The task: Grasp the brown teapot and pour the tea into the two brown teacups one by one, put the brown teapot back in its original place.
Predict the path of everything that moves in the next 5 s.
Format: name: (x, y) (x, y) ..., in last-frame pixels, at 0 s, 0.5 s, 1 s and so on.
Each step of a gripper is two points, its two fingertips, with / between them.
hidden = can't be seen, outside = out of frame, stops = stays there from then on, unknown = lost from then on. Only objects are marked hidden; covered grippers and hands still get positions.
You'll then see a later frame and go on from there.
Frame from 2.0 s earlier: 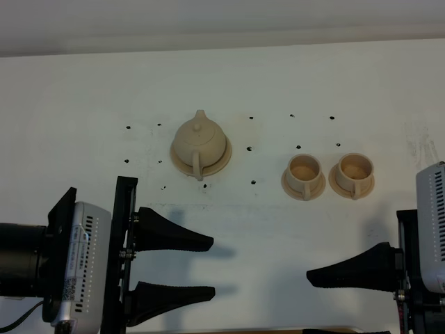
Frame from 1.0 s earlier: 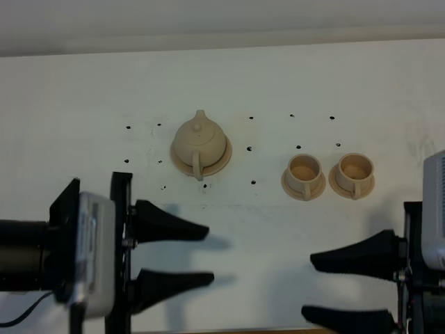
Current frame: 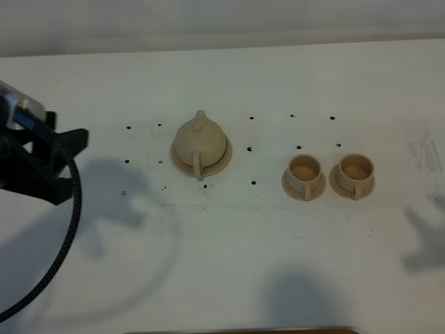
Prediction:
left gripper: (56, 116)/(88, 136) (5, 139)/(25, 146) (11, 145)/(21, 154) (38, 145)/(45, 152) (64, 145)/(69, 150) (82, 147)/(86, 151) (93, 151)/(97, 155) (132, 144)/(139, 148) (166, 135)/(179, 140) (165, 144)/(187, 146) (169, 163)/(193, 165)

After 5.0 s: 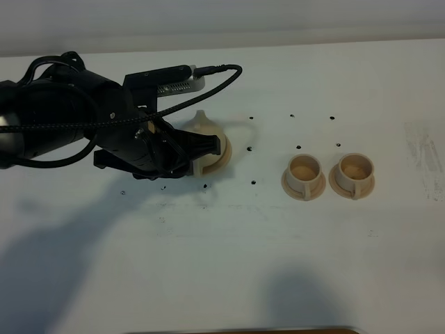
brown teapot: (200, 143) (200, 143) (200, 143) (200, 143) (200, 143) (200, 143) (200, 143) (201, 142) (204, 133) (225, 109) (258, 100)
left gripper: (170, 165)/(193, 166) (176, 160)/(204, 162) (180, 168)/(206, 170) (181, 161)/(208, 162) (184, 158)/(210, 159) (187, 164)/(206, 163) (193, 164)/(201, 164) (193, 164)/(200, 165) (189, 155)/(196, 157) (203, 129)/(209, 132) (232, 113)/(237, 118)

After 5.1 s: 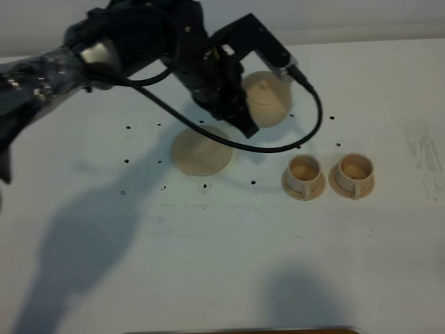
brown teapot: (264, 99) (302, 97) (312, 108) (311, 118) (315, 119) (318, 121) (323, 123) (326, 126) (327, 127) (329, 129) (331, 132)
left gripper: (237, 111)/(242, 116) (272, 106)/(276, 111) (280, 112)/(282, 119) (279, 119)/(280, 125) (283, 116)/(283, 122) (286, 114)/(286, 120) (292, 112)/(291, 119) (297, 111)/(295, 117) (299, 110)/(295, 115) (303, 109)/(299, 114) (306, 111)/(302, 115)

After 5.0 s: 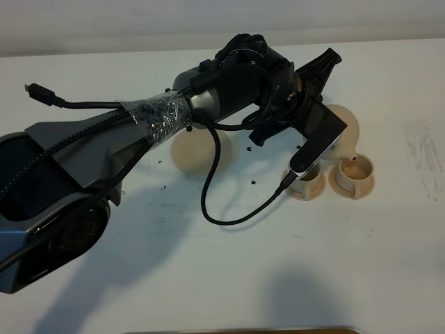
brown teapot: (331, 132) (332, 131) (335, 129) (335, 128) (337, 125) (339, 124) (340, 124) (341, 124) (342, 122) (344, 122) (347, 122)
left gripper: (306, 111)/(302, 115) (308, 108)/(303, 113) (312, 106)/(307, 110) (313, 104)/(308, 108) (316, 101)/(311, 105) (318, 99)/(313, 103) (320, 99)/(315, 103) (322, 98)/(317, 102) (324, 97)/(318, 100) (325, 96)/(320, 99) (328, 96)/(323, 99)

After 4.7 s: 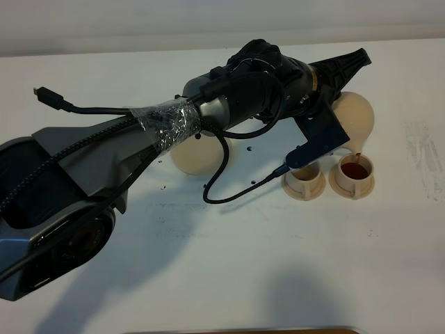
brown teapot: (346, 122) (348, 122) (348, 122) (348, 121) (348, 120) (348, 118) (348, 117) (349, 119) (347, 123) (345, 116) (346, 86)
left gripper: (327, 96)/(321, 99) (329, 96)/(324, 99) (330, 95)/(325, 99) (331, 95)/(325, 98) (332, 93)/(326, 96) (333, 91)/(327, 94) (334, 90)/(328, 93) (333, 91)/(328, 94) (325, 99)/(321, 103) (318, 100)/(315, 106) (314, 87)/(316, 94)

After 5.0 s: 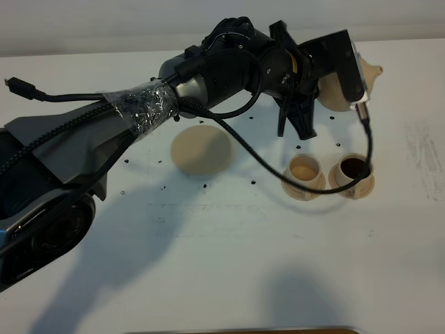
brown teapot: (346, 83) (339, 90) (337, 98) (340, 109) (334, 128) (346, 99) (322, 117) (318, 105) (307, 113) (293, 130) (270, 141)
left gripper: (314, 86)/(316, 93) (310, 98)/(313, 104) (310, 110)/(314, 115) (314, 123)/(318, 128) (308, 142)/(312, 147) (318, 111)/(322, 116) (291, 126)/(294, 132) (287, 113)/(290, 119) (275, 119)/(277, 125) (261, 132)/(262, 138) (238, 139)/(238, 146)

